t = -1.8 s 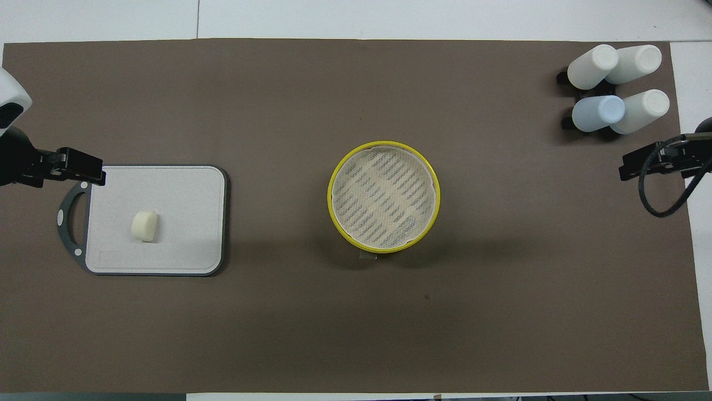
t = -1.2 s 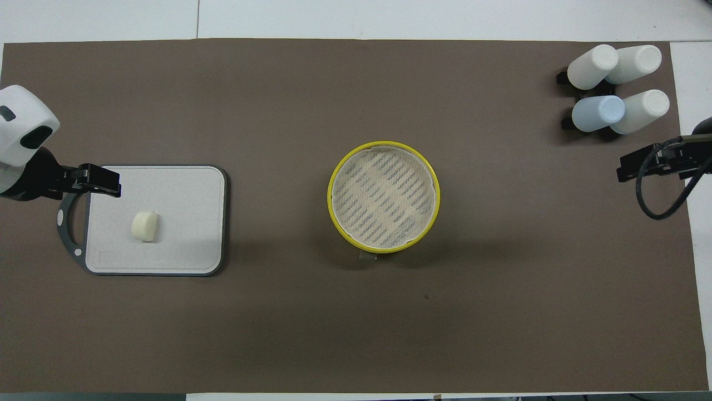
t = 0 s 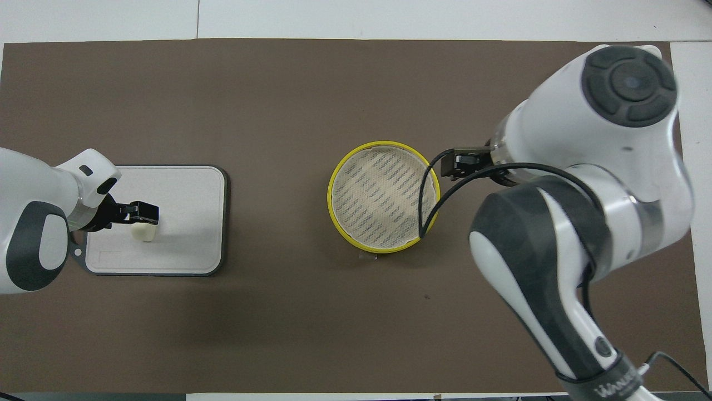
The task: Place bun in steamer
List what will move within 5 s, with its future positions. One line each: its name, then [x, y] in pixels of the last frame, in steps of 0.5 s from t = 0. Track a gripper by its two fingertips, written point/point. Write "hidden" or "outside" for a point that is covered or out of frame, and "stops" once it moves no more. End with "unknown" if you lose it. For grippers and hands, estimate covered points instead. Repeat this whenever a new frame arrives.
small white bun: [145, 226] [145, 226] [145, 226] [145, 226] [145, 226] [152, 219] [197, 187] [294, 175] hidden hidden hidden
yellow-rimmed woven steamer lid: [384, 197] [384, 197] [384, 197] [384, 197] [385, 197] [415, 192] [538, 120] [630, 93] [666, 94] [664, 100] [657, 105]
robot's left gripper: [153, 218]/[109, 222] [160, 224]/[119, 228] [159, 220]/[119, 223] [163, 223]/[124, 225] [162, 224]/[128, 225] [152, 220]/[134, 221] [180, 180]/[160, 184] [309, 157]/[290, 166] [376, 180]/[358, 187] [387, 196]/[369, 203] [391, 201]/[369, 210]
robot's right gripper: [508, 177]/[456, 175] [395, 195]/[348, 188] [358, 197]/[313, 189] [349, 208]/[308, 202] [336, 206]/[326, 205] [344, 194]/[340, 193] [469, 124]/[464, 125] [597, 100]/[592, 101] [621, 102]/[616, 103] [633, 115]/[628, 116] [628, 120]/[623, 120]

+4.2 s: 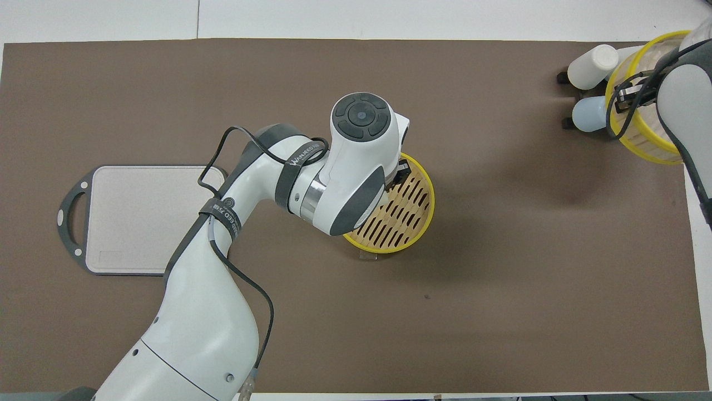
yellow-rimmed woven steamer lid: [669, 97] [661, 102] [654, 107] [647, 112] [498, 147] [424, 175] [386, 195] stops
robot's left gripper: [384, 186]/[366, 193] [388, 201]/[371, 208] [396, 197]/[362, 211] [362, 161]/[325, 182] [245, 129]/[203, 155] [150, 146]/[101, 164] [112, 170]/[57, 182] [102, 186]/[46, 195] [92, 196]/[35, 202] [100, 197]/[42, 201] [103, 194]/[45, 197]
robot's right gripper: [623, 107]/[618, 108] [630, 118]/[626, 119] [627, 121]/[622, 122] [592, 118]/[587, 118] [445, 133]/[441, 132] [348, 180]/[343, 179] [334, 181]/[330, 180] [334, 182]/[330, 181] [334, 186]/[329, 185] [337, 190]/[328, 188] [406, 170]/[362, 160]

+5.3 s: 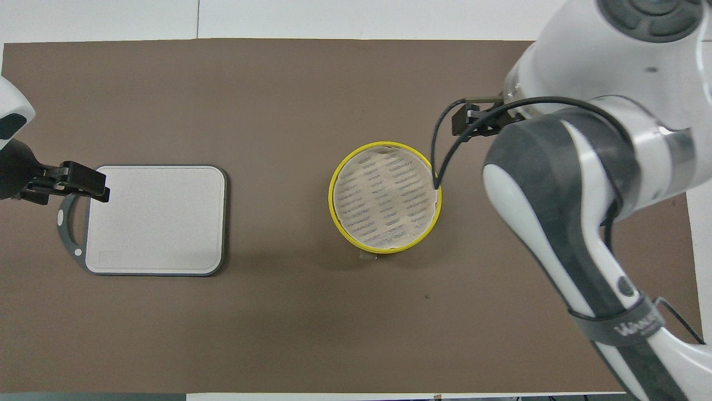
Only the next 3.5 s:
robot's left gripper: [103, 194]/[45, 198] [106, 195]/[48, 197] [114, 195]/[56, 197] [116, 195]/[58, 196] [116, 194]/[58, 195] stops
robot's right gripper: [519, 138]/[464, 137] [666, 133]/[608, 144] [673, 162]/[616, 171] [677, 168]/[619, 176] [677, 174]/[620, 181] [678, 171]/[621, 178] stops

